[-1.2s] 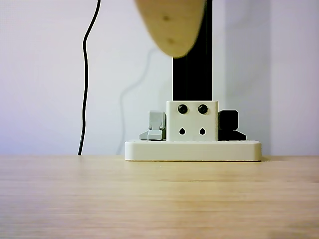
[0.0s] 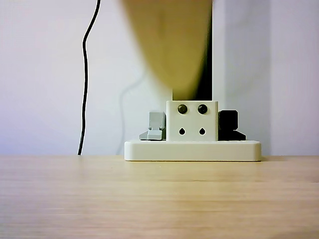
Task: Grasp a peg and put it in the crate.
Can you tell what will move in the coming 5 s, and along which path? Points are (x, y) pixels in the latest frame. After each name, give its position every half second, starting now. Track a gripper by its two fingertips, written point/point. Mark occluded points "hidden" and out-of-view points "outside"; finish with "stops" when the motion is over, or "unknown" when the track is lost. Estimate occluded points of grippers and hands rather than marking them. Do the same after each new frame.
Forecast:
blue clothes peg: hidden hidden hidden (127, 183) (207, 182) (172, 182) (166, 182) (184, 166) (186, 108) (186, 66) (184, 82)
white robot gripper: (179, 100)/(185, 101) (186, 102)/(201, 107) (190, 107)/(212, 114) (187, 125)/(207, 128) (170, 152)/(200, 152) (137, 167)/(198, 160) (151, 181)/(199, 177) (169, 170)/(201, 169) (170, 111)/(203, 109) (171, 70)/(202, 70) (170, 84)/(199, 87)

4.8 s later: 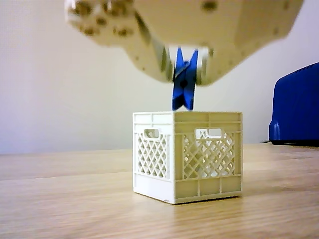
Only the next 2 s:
blue clothes peg: (184, 79) (184, 86) (191, 141) hidden hidden
white robot gripper: (170, 81)/(199, 84) (170, 88)/(198, 92) (150, 89)/(198, 93) outside outside

